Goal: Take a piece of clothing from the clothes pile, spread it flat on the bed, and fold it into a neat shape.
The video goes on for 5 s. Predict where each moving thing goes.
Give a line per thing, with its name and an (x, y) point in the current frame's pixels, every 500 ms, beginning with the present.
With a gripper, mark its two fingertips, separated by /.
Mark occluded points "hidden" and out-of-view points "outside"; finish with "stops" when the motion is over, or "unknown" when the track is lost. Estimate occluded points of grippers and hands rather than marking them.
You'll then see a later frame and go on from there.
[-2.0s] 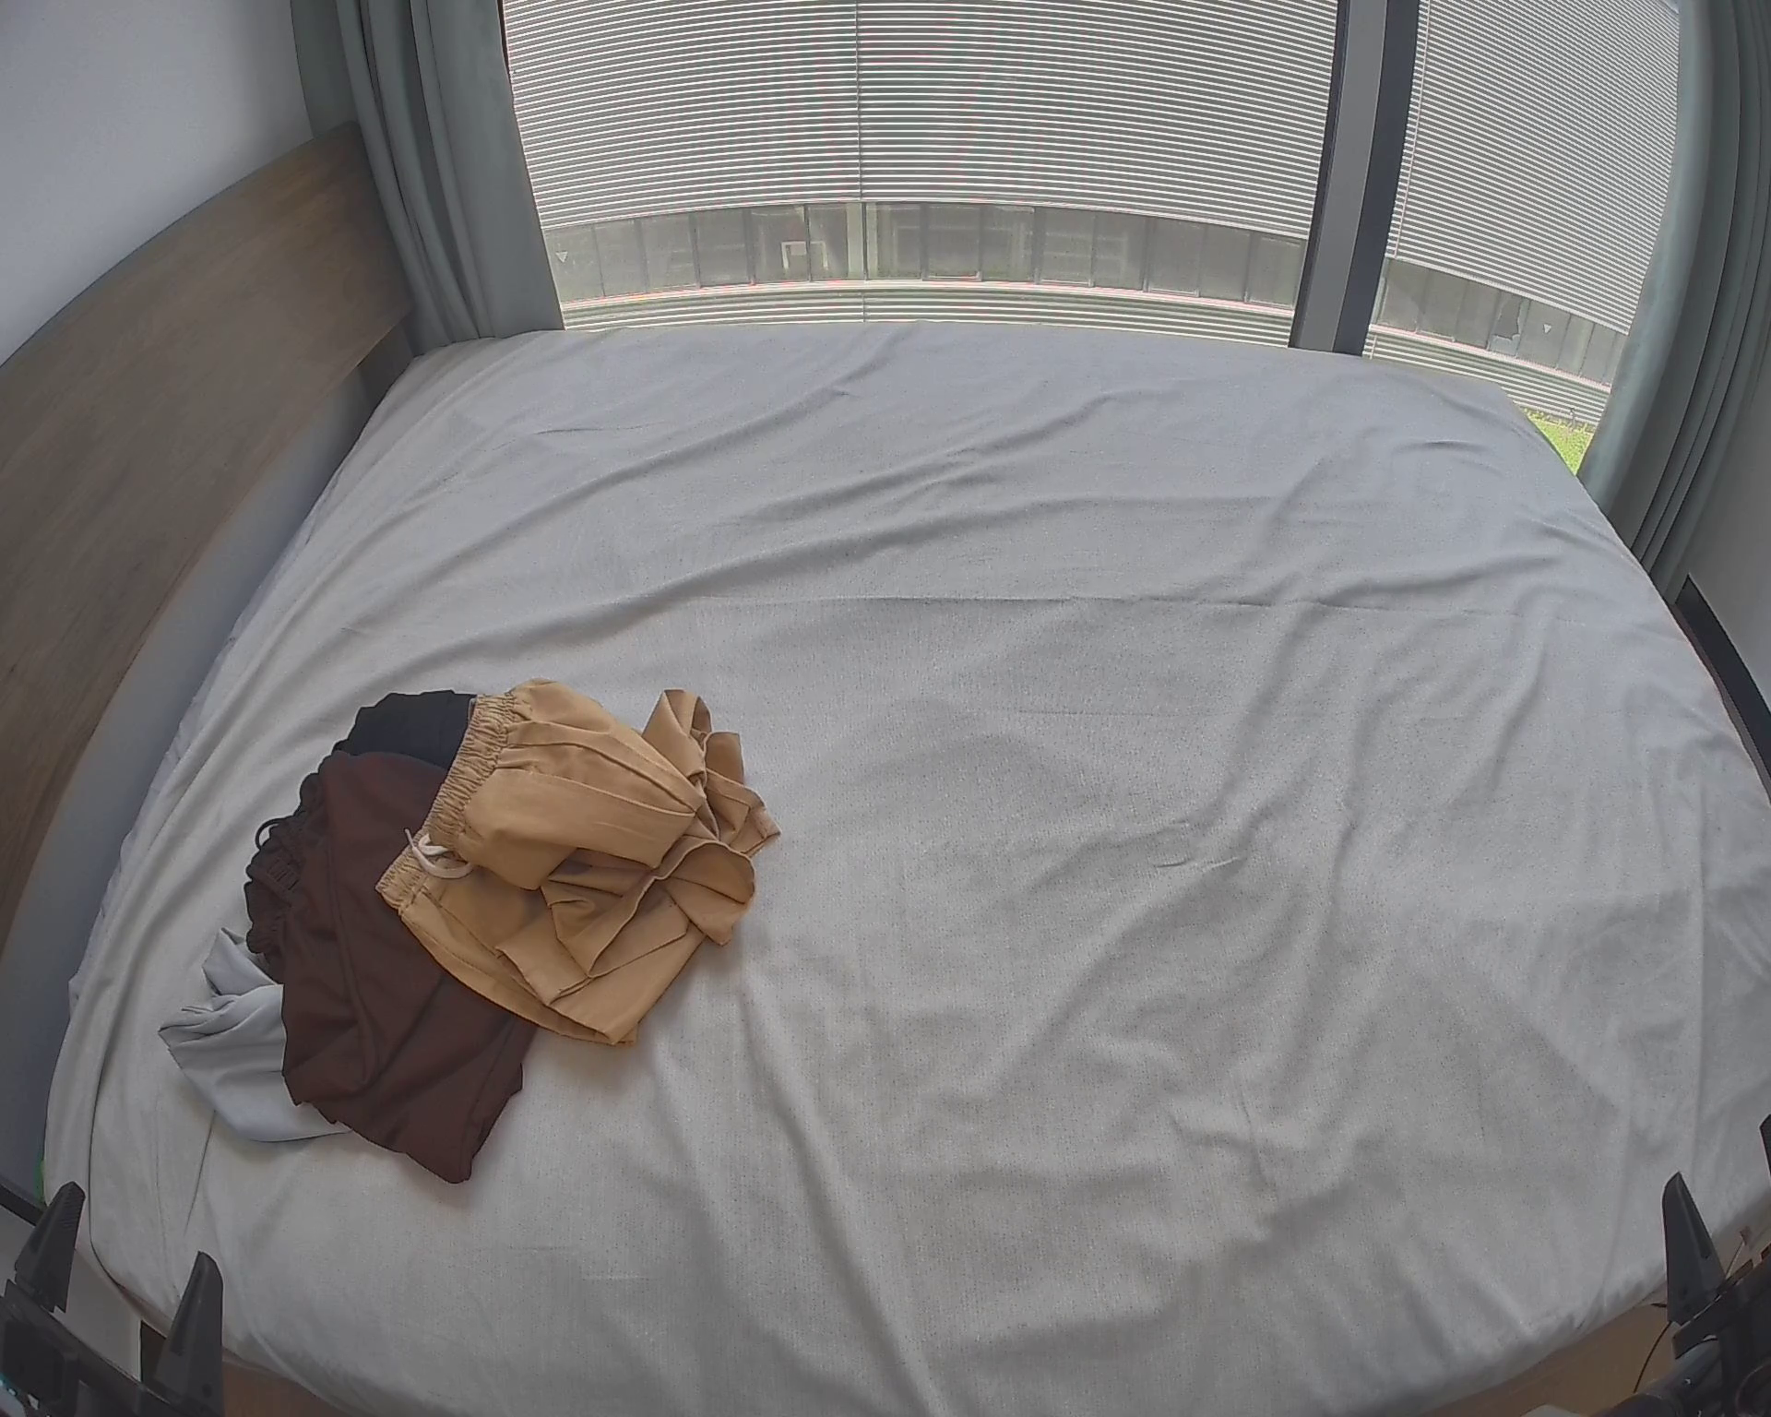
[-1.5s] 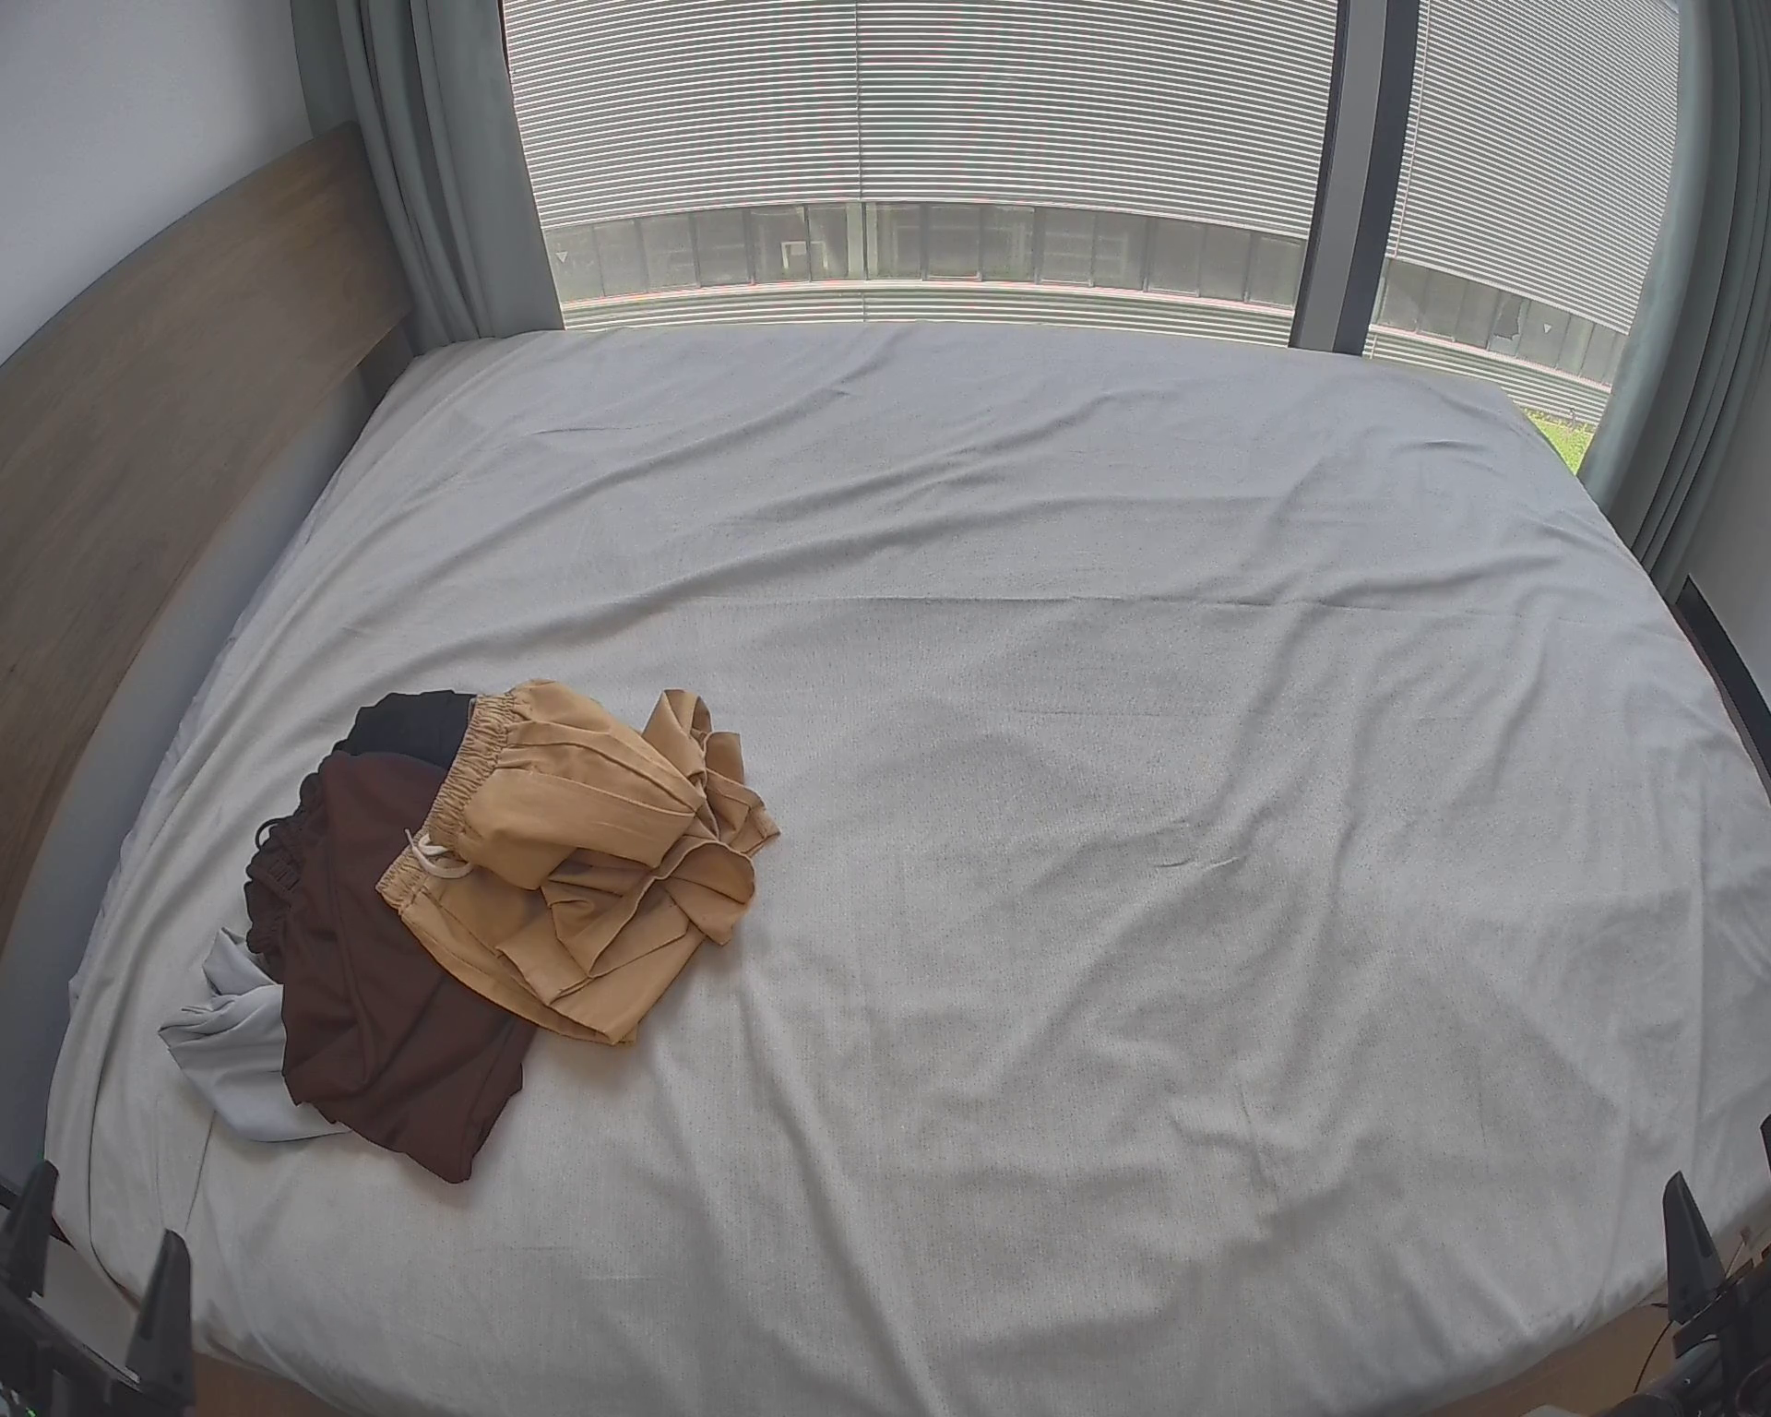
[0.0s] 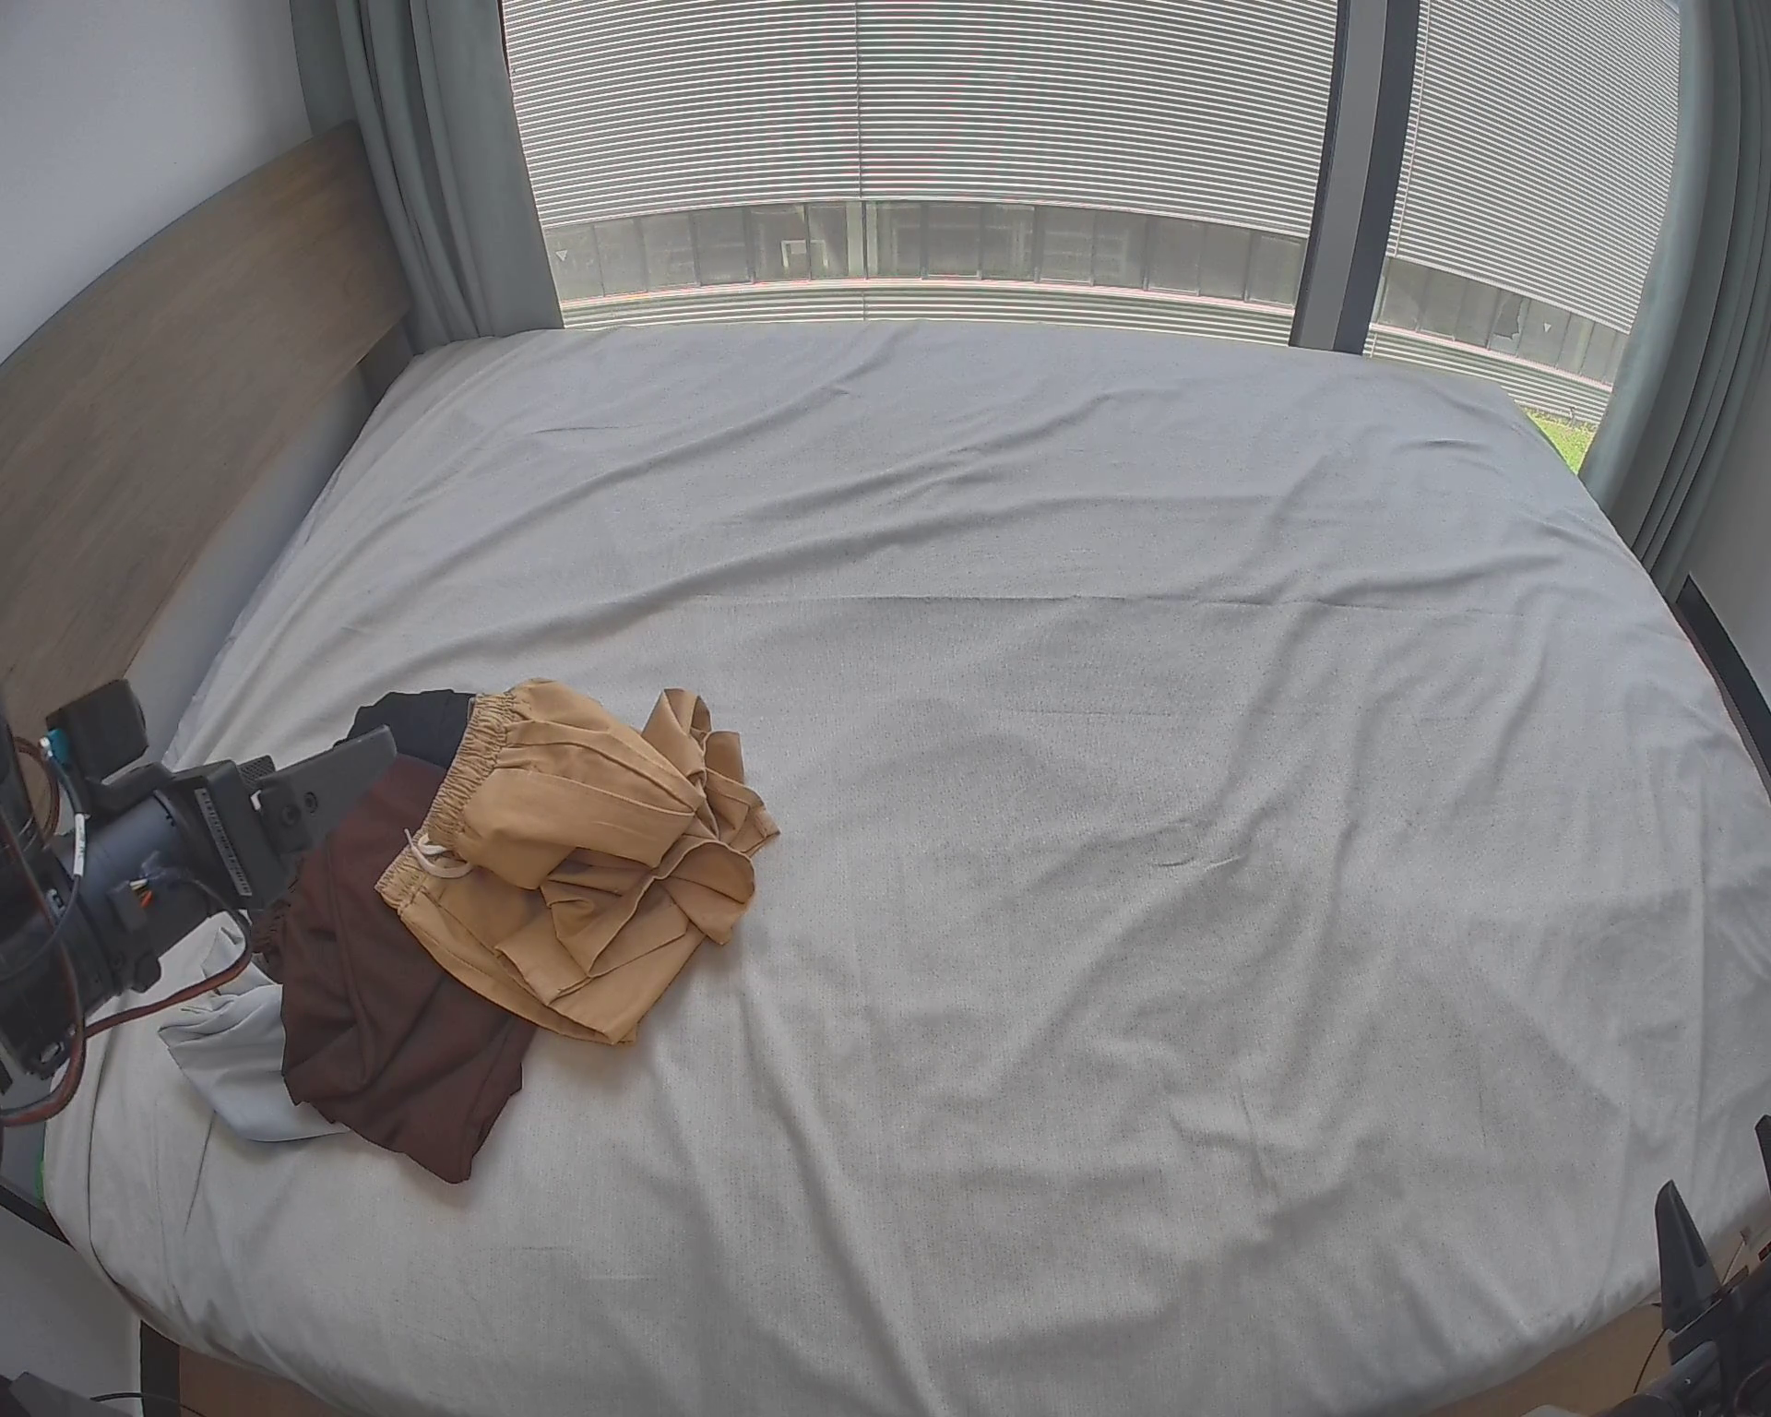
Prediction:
robot's left gripper: (267, 761)/(379, 738) (325, 746)/(437, 721) (355, 709)/(454, 659) (375, 729)/(467, 683) (403, 754)/(488, 711) (433, 750)/(516, 711) (463, 745)/(541, 710) (494, 751)/(570, 722) (524, 763)/(599, 738) (527, 775)/(589, 755) (549, 763)/(554, 761)

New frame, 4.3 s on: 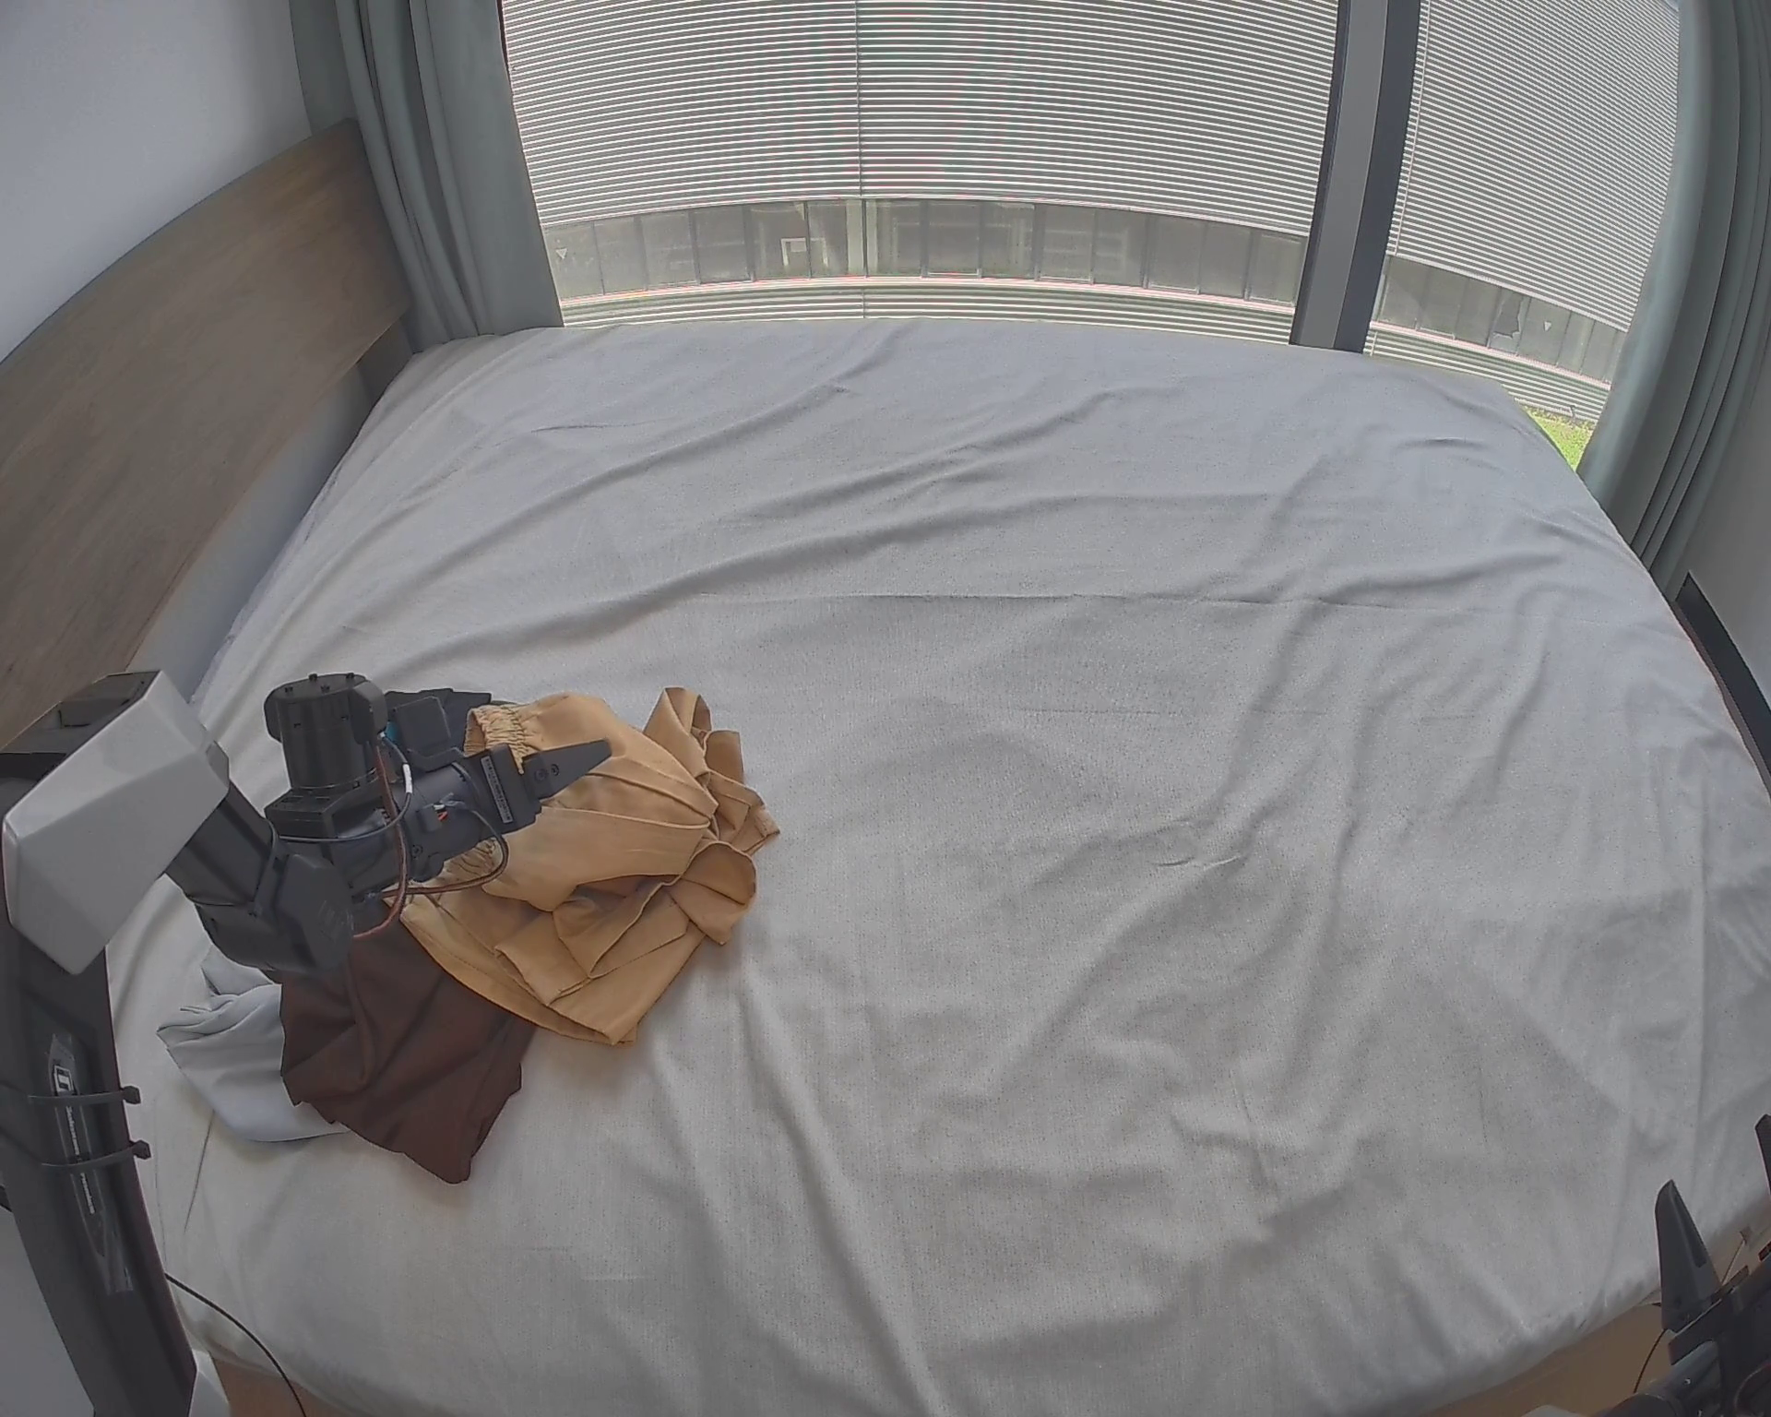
tan drawstring shorts: (584, 861) (586, 861) (587, 859) (587, 854) (593, 852) (612, 835) (634, 814) (711, 803) (825, 778) (886, 770) (975, 758)
robot's left gripper: (526, 771)/(601, 747) (554, 774)/(559, 773) (545, 749)/(549, 747) (529, 709)/(532, 706) (517, 686)/(519, 681) (486, 535)/(483, 527) (559, 539)/(556, 531) (651, 501)/(647, 491) (745, 453)/(740, 443) (823, 424)/(819, 413) (919, 343)/(912, 330)

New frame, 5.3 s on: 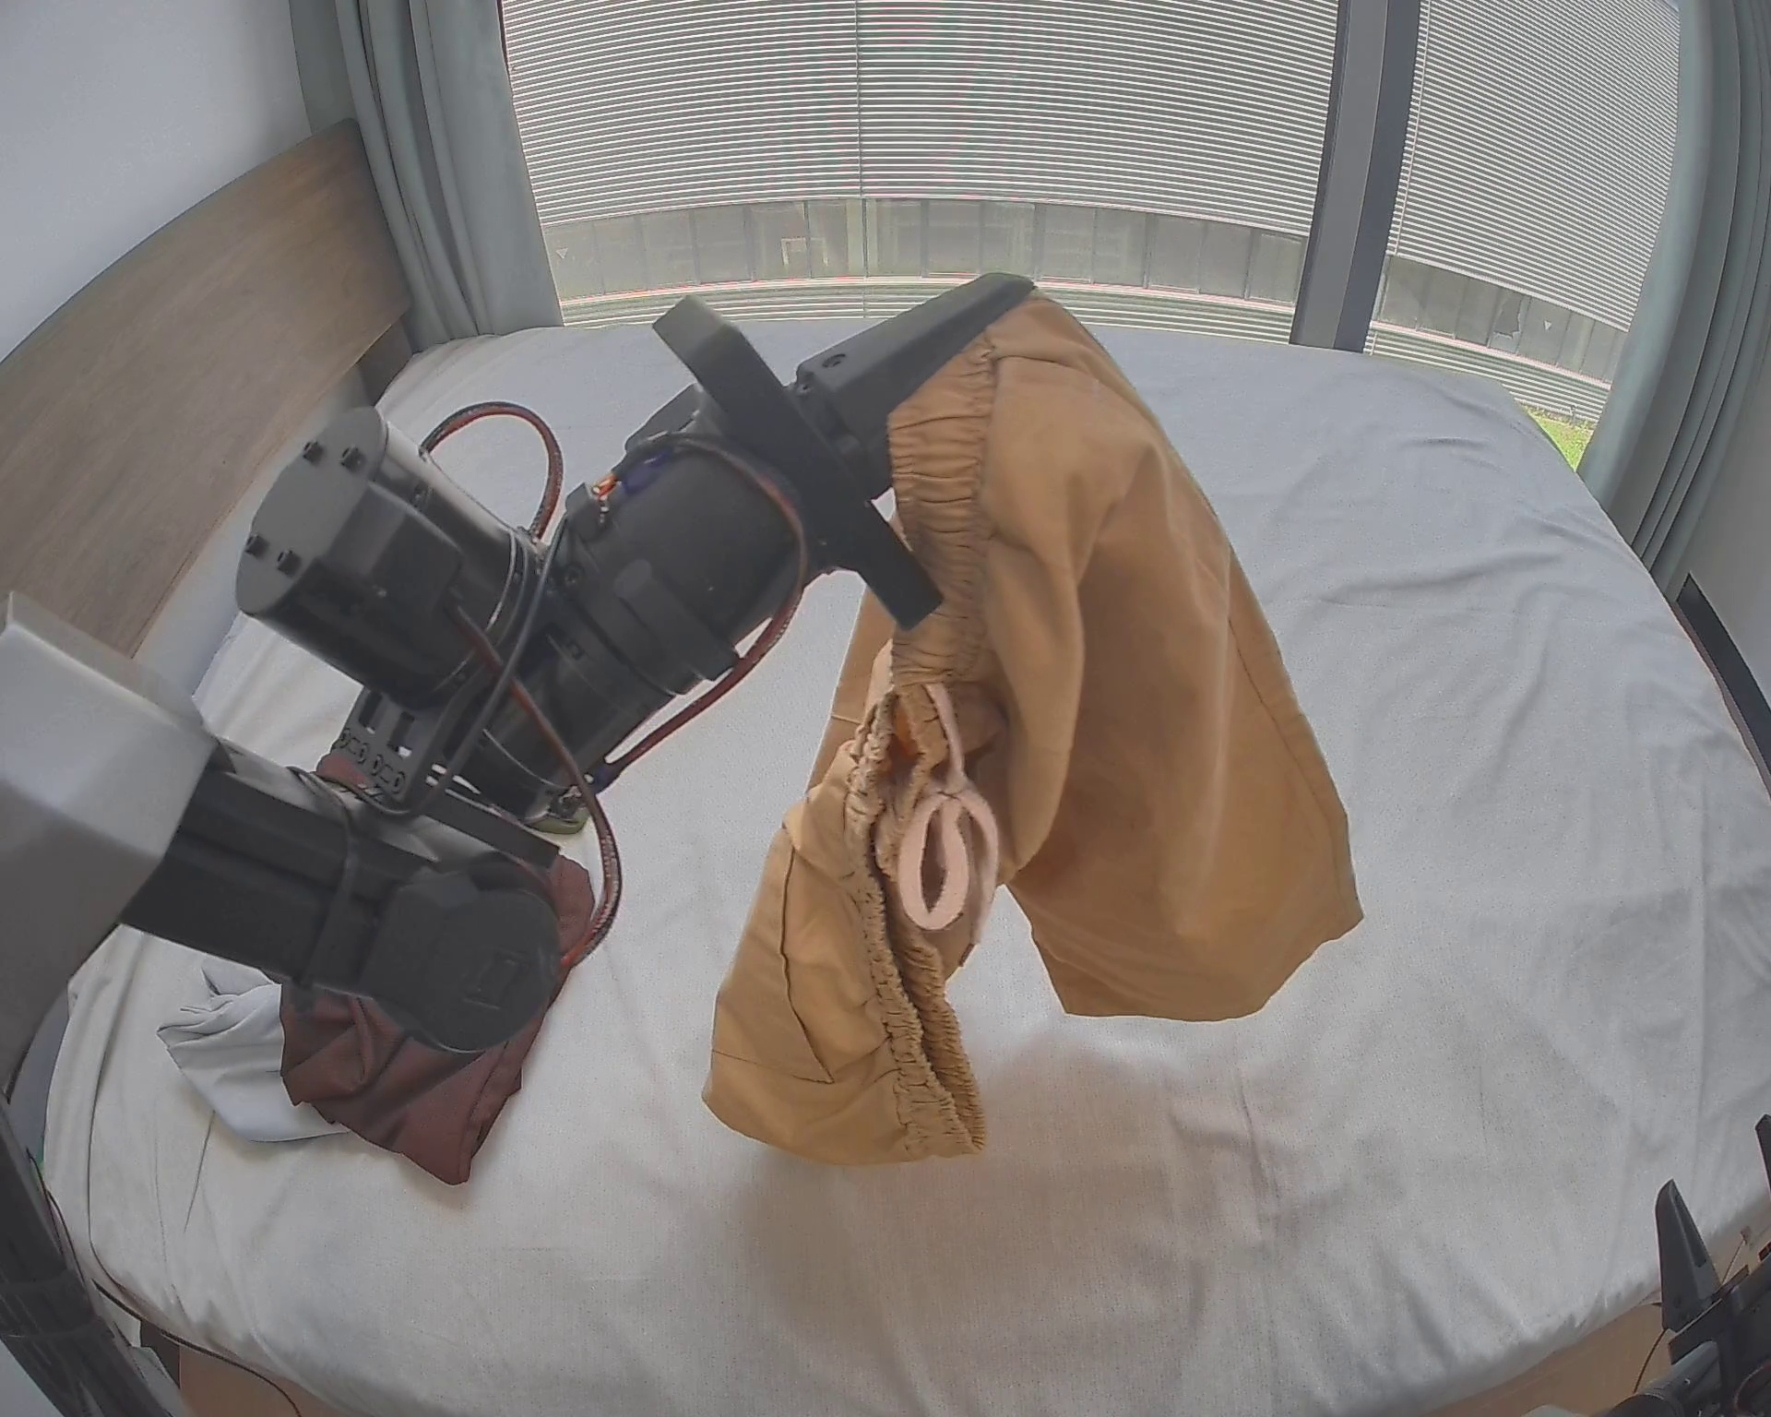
tan drawstring shorts: (1040, 750) (1132, 769) (1104, 805) (952, 808) (800, 886) (803, 916) (807, 946) stops
robot's left gripper: (1025, 295)/(1018, 281) (1181, 262)/(1172, 247) (1092, 372)/(1085, 360) (805, 439)/(801, 429) (625, 547)/(622, 540) (637, 681)/(638, 676) (657, 742)/(659, 738) (680, 756)/(681, 752) (692, 758)/(694, 755) stops
robot's right gripper: (1674, 1176)/(1765, 1116) (1674, 1176)/(1765, 1116) (1674, 1176)/(1765, 1116) (1674, 1176)/(1765, 1116) (1674, 1176)/(1765, 1116) (1674, 1177)/(1765, 1116) (1677, 1174)/(1766, 1115) outside (1765, 762)/(1761, 742) (1419, 615)/(1471, 639) (1227, 774)/(1304, 791)

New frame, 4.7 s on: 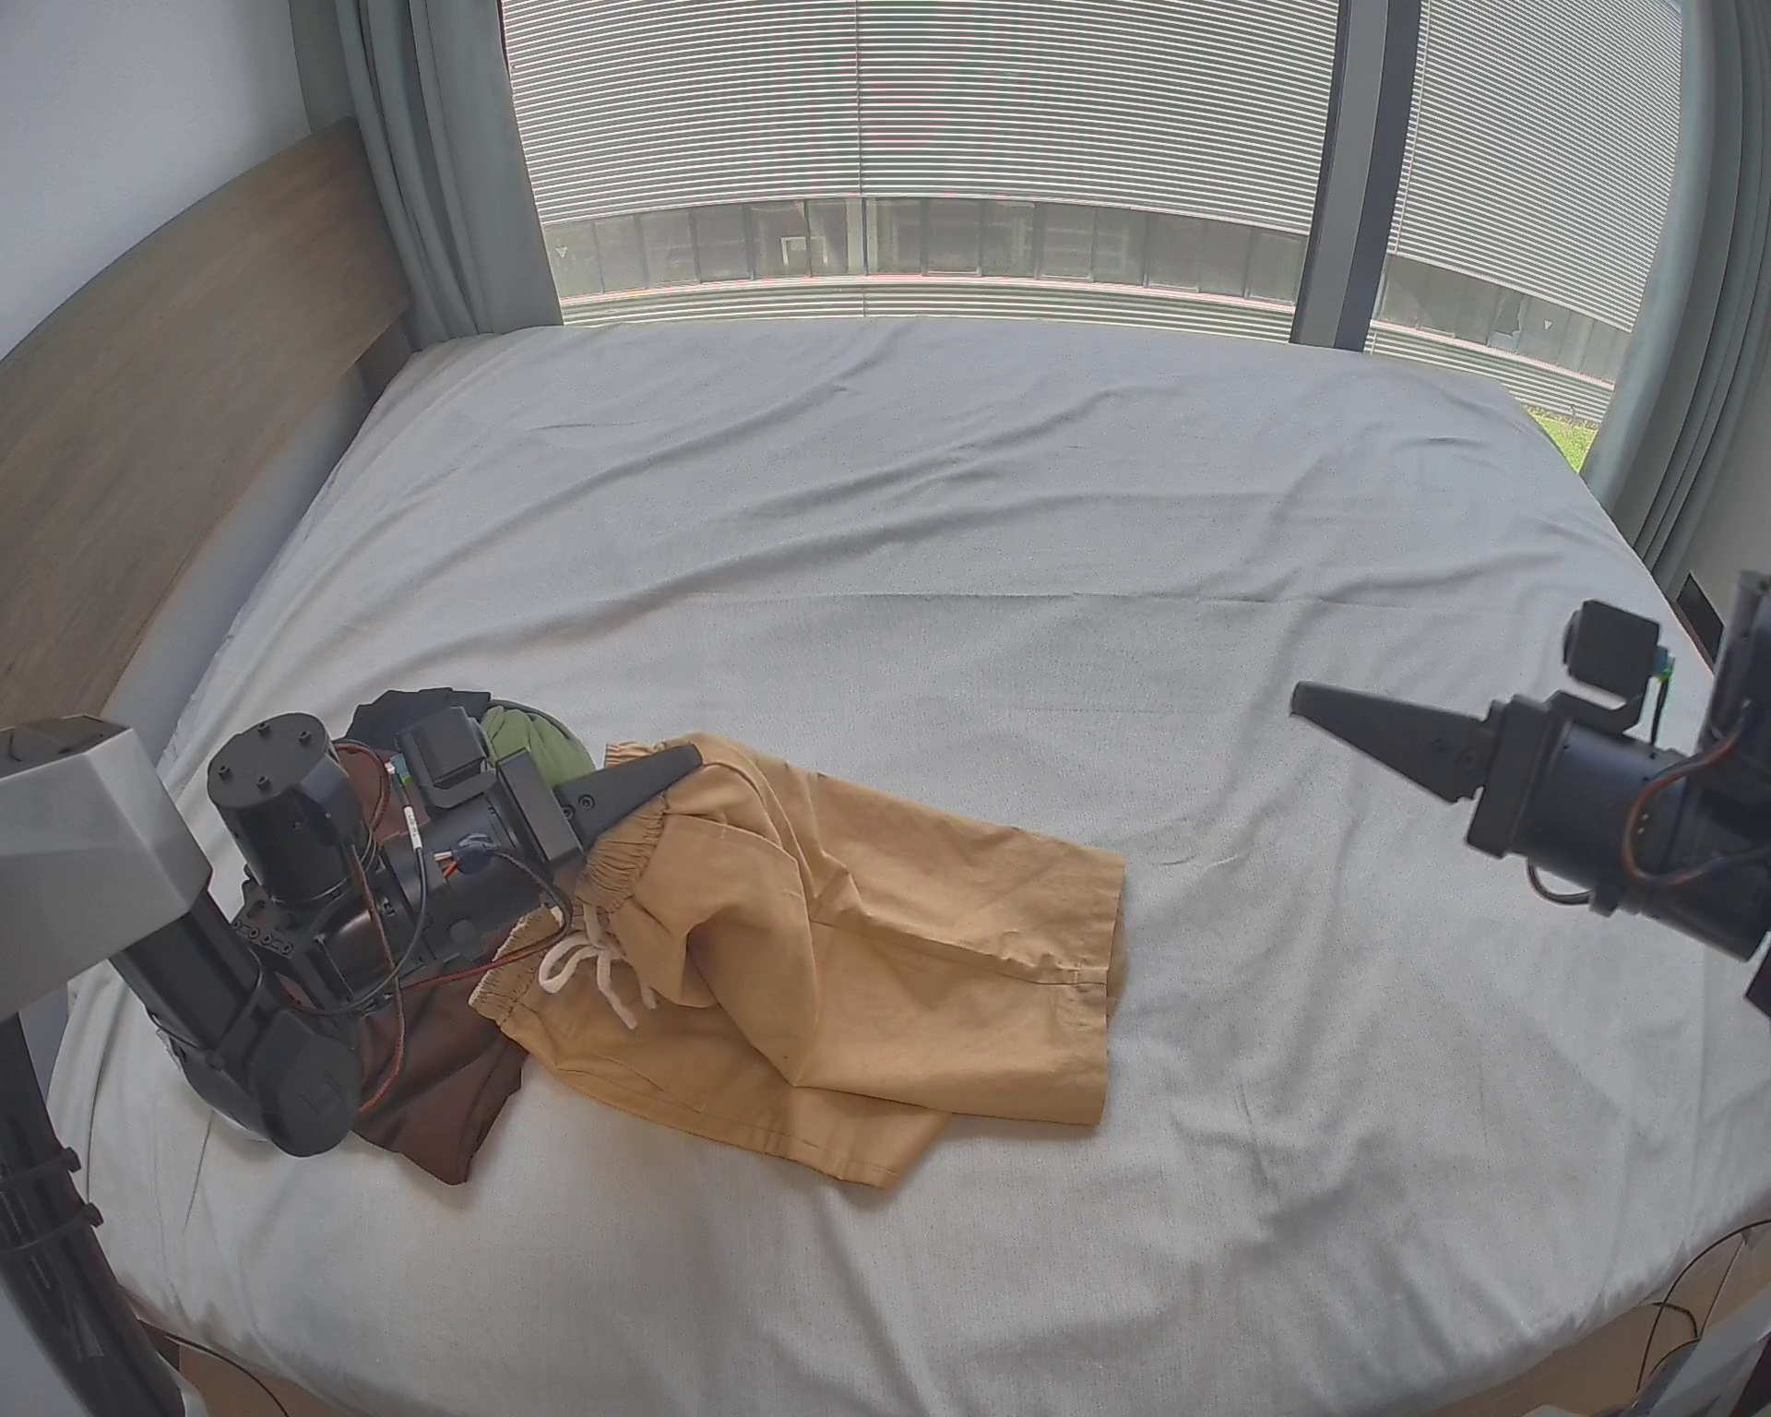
tan drawstring shorts: (814, 955) (814, 956) (814, 957) (814, 958) (814, 958) (814, 958) (814, 958) (814, 958) (818, 949) (837, 920) (868, 900)
robot's left gripper: (689, 757)/(691, 753) (692, 768)/(693, 765) (690, 768)/(692, 765) (686, 766)/(688, 763) (686, 770)/(688, 767) (687, 771)/(689, 768) (687, 771)/(688, 767) (687, 771)/(688, 768) (685, 765)/(687, 761) (675, 725)/(677, 721) (664, 708)/(666, 705)
robot's right gripper: (1307, 680)/(1377, 697) (1201, 788)/(1275, 800) (1142, 859)/(1214, 880) (1105, 918)/(1179, 940) (1063, 947)/(1138, 967) (1009, 958)/(1085, 972) (981, 957)/(1058, 969) (1019, 960)/(1022, 961) (1041, 937)/(1045, 937) (1136, 832)/(1138, 833) (1222, 738)/(1224, 739)

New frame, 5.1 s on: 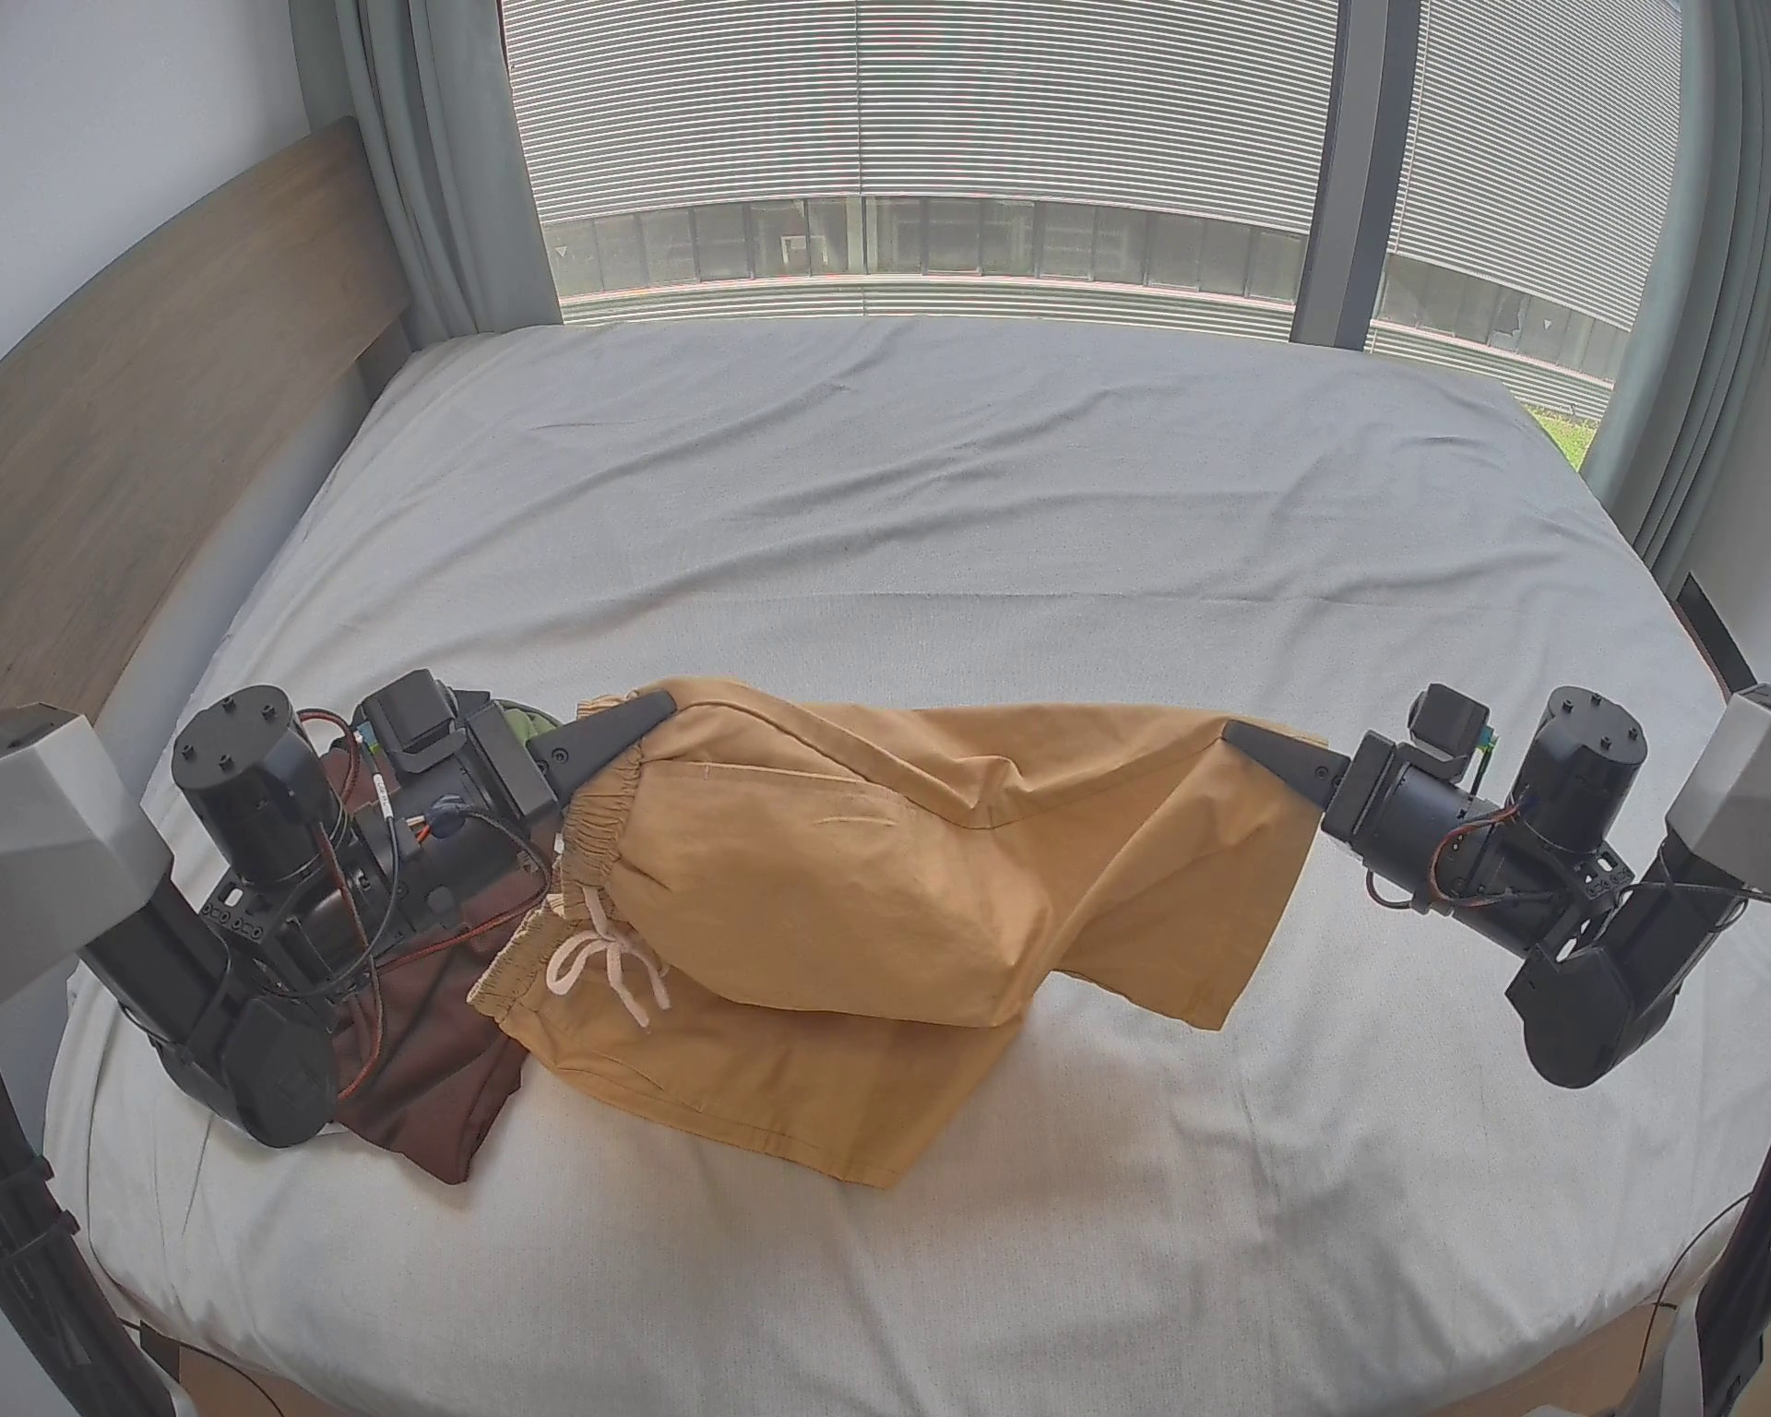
tan drawstring shorts: (875, 897) (902, 877) (969, 844) (961, 839) (953, 834) (944, 829) (930, 825) (916, 820) (910, 814) (906, 809) (902, 803)
robot's left gripper: (663, 704)/(665, 701) (663, 702)/(665, 697) (674, 711)/(677, 707) (685, 726)/(687, 722) (668, 707)/(670, 702) (615, 641)/(618, 637) (577, 626)/(579, 621) (590, 601)/(592, 597) (608, 562)/(610, 558) stops
robot's right gripper: (1232, 724)/(1234, 726) (1301, 638)/(1302, 640) (1372, 560)/(1373, 563) (1416, 526)/(1417, 529) (1376, 581)/(1377, 583) (1321, 609)/(1322, 611) (1323, 626)/(1325, 628) (1295, 594)/(1298, 596) (1265, 552)/(1267, 554) (1232, 541)/(1235, 543) (1217, 549)/(1219, 551)

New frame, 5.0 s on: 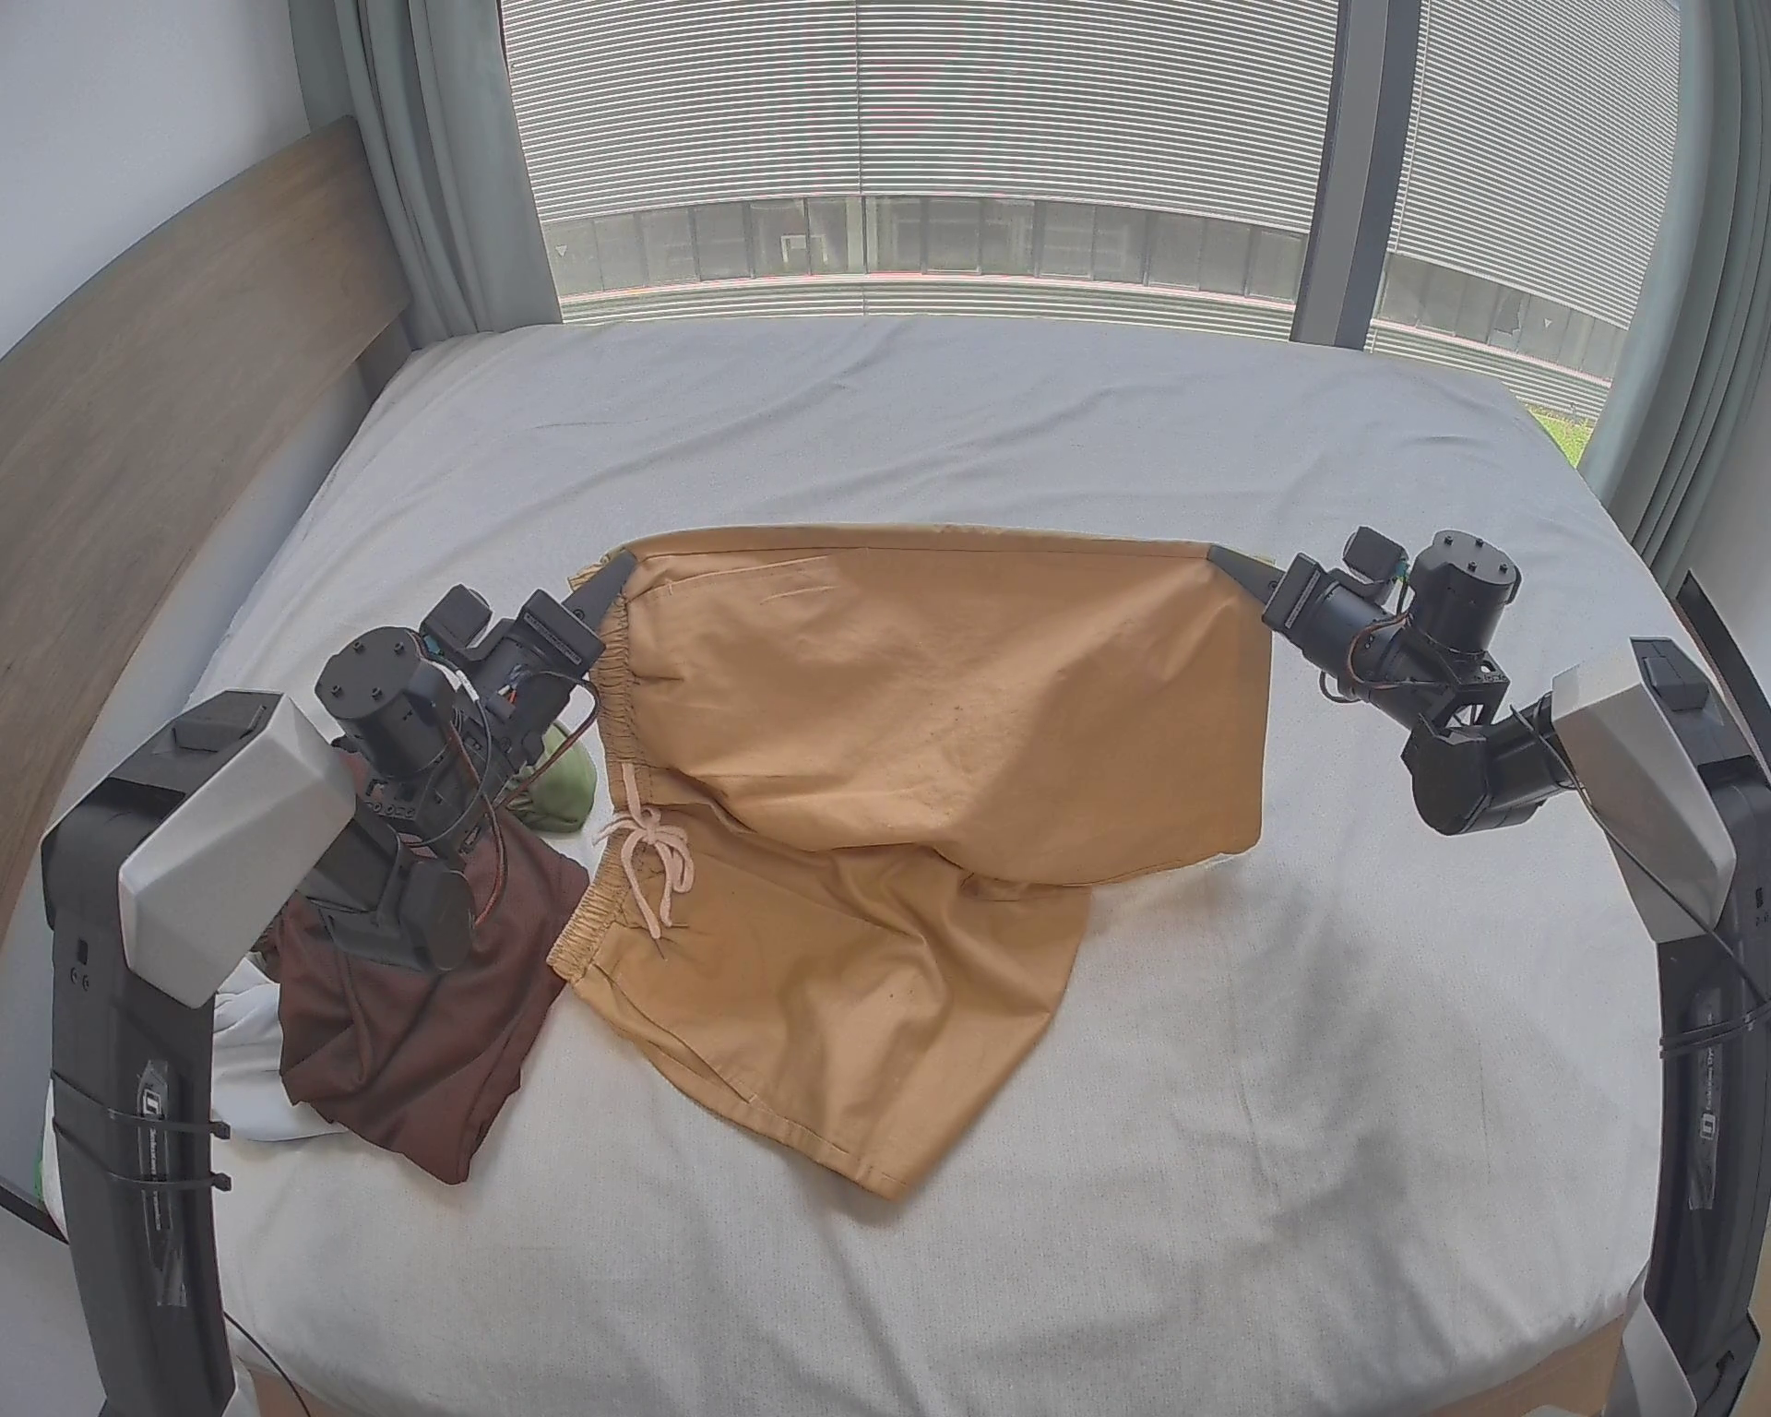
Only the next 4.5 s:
tan drawstring shorts: (902, 803) (902, 805) (858, 858) (855, 872) (855, 880) stops
robot's left gripper: (621, 561)/(624, 558) (622, 578)/(636, 559) (613, 595)/(655, 538) (587, 667)/(645, 609) (524, 714)/(592, 662) (555, 782)/(621, 744) (592, 806)/(661, 771) (611, 819)/(683, 787) stops
robot's right gripper: (1217, 549)/(1219, 551) (1214, 549)/(1217, 551) (1206, 530)/(1254, 564) (1168, 699)/(1228, 716) (1128, 824)/(1194, 825) (1075, 923)/(1146, 921) (1025, 950)/(1102, 948) (1003, 938)/(1077, 944) (1032, 954)/(1037, 954) (1075, 972)/(1078, 973)

